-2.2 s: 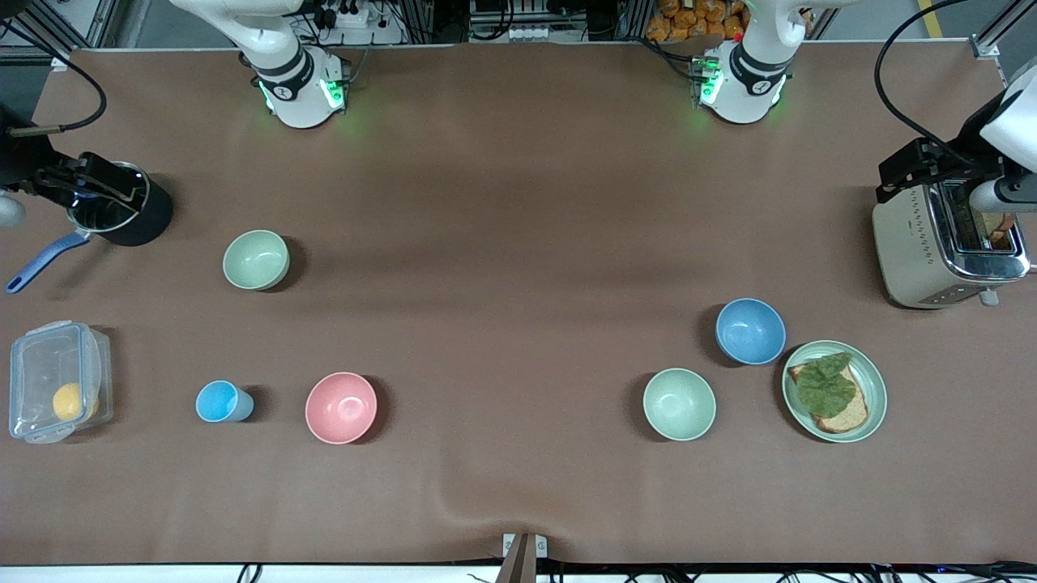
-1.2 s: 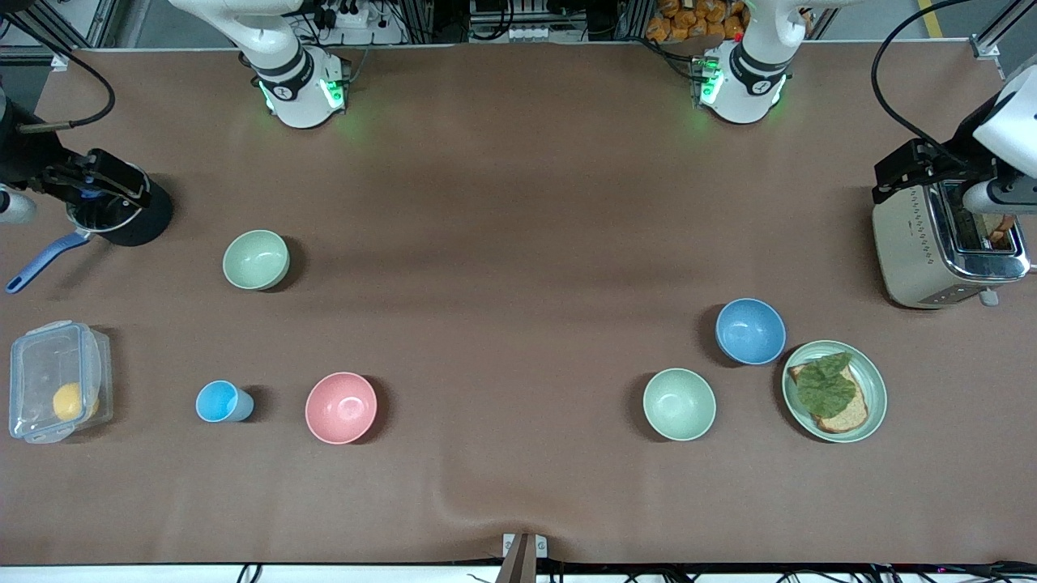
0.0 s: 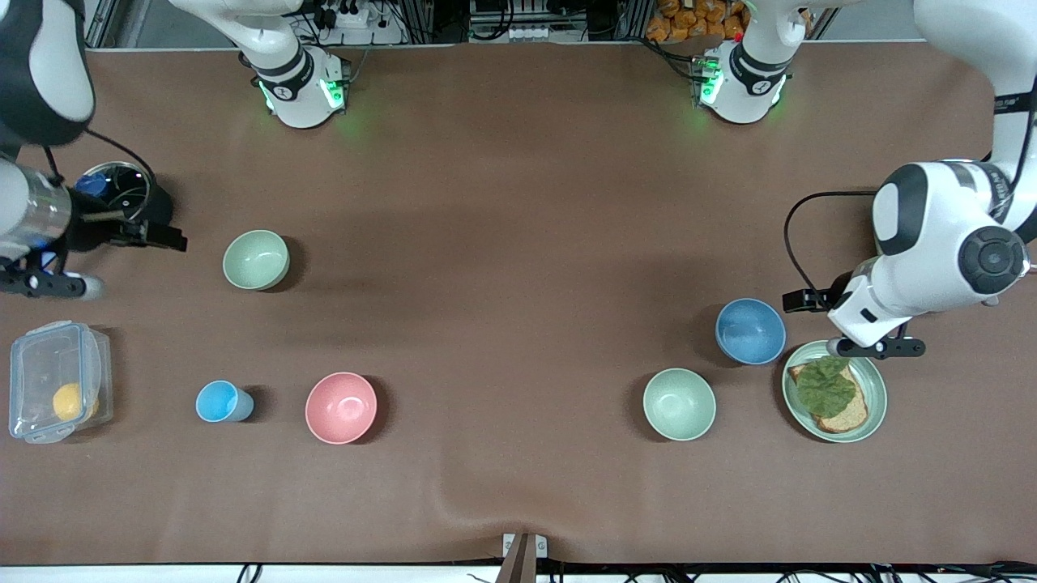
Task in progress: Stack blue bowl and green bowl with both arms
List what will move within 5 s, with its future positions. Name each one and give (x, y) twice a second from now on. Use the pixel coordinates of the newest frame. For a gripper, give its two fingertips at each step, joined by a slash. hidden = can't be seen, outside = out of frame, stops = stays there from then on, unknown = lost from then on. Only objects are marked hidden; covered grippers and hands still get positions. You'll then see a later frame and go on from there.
green bowl: (256, 259) (256, 259) (256, 259) (256, 259) (256, 259) (256, 259) (257, 259) (267, 258) (308, 255) (405, 254) (477, 254)
blue bowl: (750, 330) (750, 330) (750, 330) (750, 330) (749, 330) (743, 333) (744, 338) (759, 346) (769, 345) (771, 339) (772, 323)
robot's left gripper: (788, 308)/(837, 308) (765, 315)/(811, 315) (751, 325)/(795, 325) (746, 328)/(789, 328) (751, 330)/(780, 330) (763, 332)/(766, 332) (772, 340)/(774, 340) (792, 346)/(795, 346) (797, 347)/(800, 347) (799, 345)/(802, 344) (804, 319)/(806, 318)
robot's right gripper: (127, 240)/(183, 244) (137, 261)/(188, 262) (153, 259)/(196, 262) (182, 260)/(223, 264) (197, 262)/(235, 266) (199, 264)/(234, 265) (221, 260)/(240, 261) (235, 257)/(236, 257) (277, 252)/(279, 252) (390, 242)/(392, 243) (459, 238)/(460, 238)

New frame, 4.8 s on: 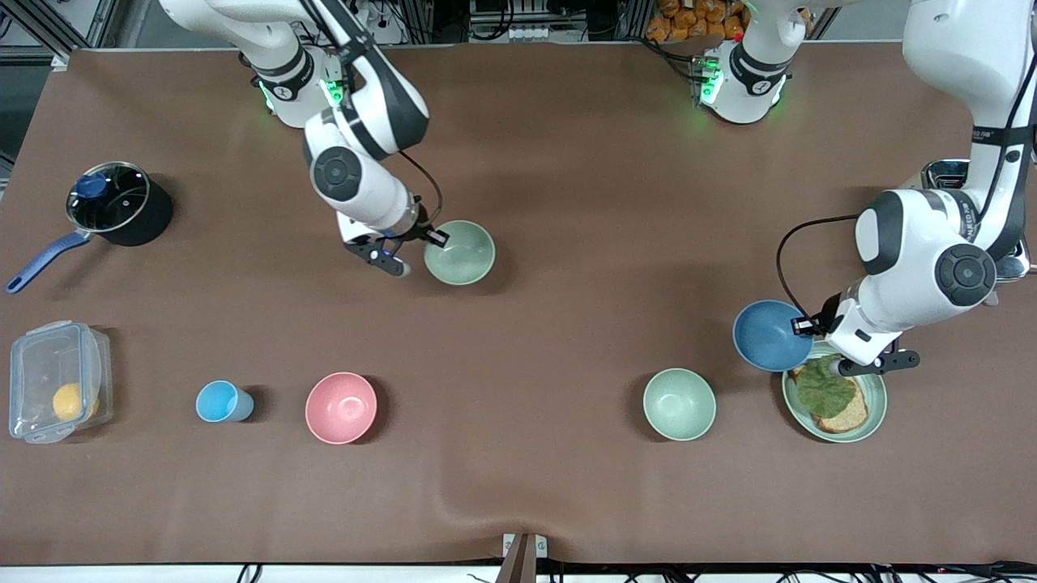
green bowl: (460, 253) (499, 256) stops
blue bowl: (773, 335) (771, 308) (770, 287) (731, 286) (658, 282) (580, 269) (534, 260) (520, 257) (511, 256) stops
robot's left gripper: (801, 332)/(804, 331) (798, 300)/(801, 299) (795, 280)/(798, 279) (758, 278)/(761, 277) (688, 273)/(690, 272) (601, 257)/(604, 256) (559, 248)/(562, 247) (540, 243)/(542, 242) (530, 237)/(532, 236) (518, 252)/(537, 243) (564, 293)/(605, 270)
robot's right gripper: (435, 238)/(437, 239) (477, 237)/(478, 238) (484, 235)/(491, 241) (480, 218)/(504, 248) (447, 240)/(467, 278) (440, 266)/(458, 300) (463, 263)/(479, 297) stops

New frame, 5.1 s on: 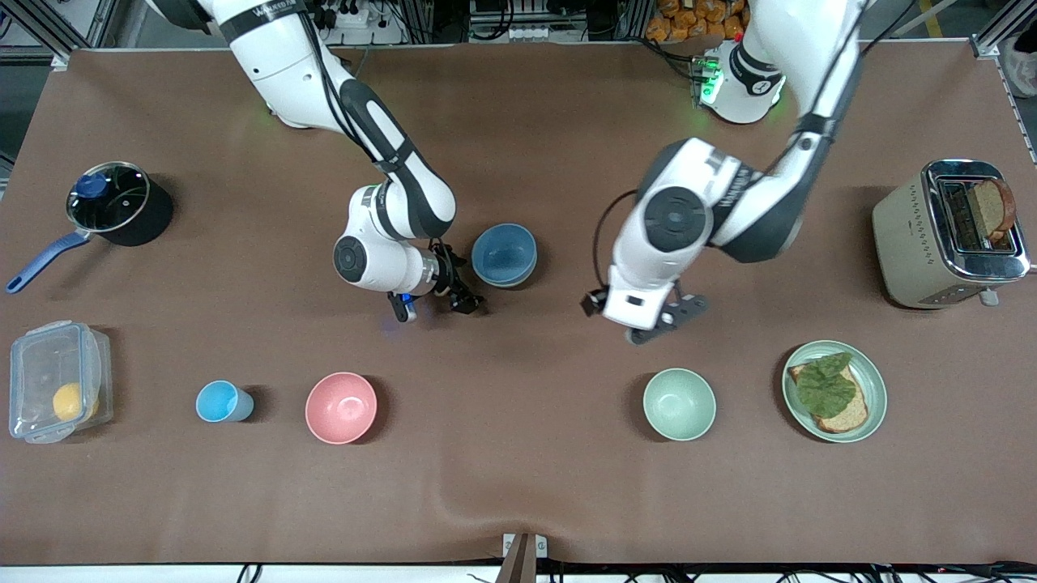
robot's left gripper: (597, 307)/(640, 285) (716, 324)/(766, 308) (778, 281)/(834, 276) (791, 217)/(850, 214) (804, 134)/(865, 127) (804, 141)/(866, 135) (828, 178)/(893, 172) (859, 165)/(926, 158) (875, 176)/(945, 173) (882, 178)/(954, 183) (886, 179)/(957, 183)
robot's right gripper: (464, 264)/(480, 299) (417, 257)/(436, 293) (332, 248)/(359, 283) (236, 262)/(270, 294) (180, 259)/(216, 291) (141, 251)/(179, 282) (97, 218)/(140, 243) (94, 221)/(140, 243) (77, 209)/(128, 231) (70, 202)/(121, 225) (70, 199)/(123, 219)

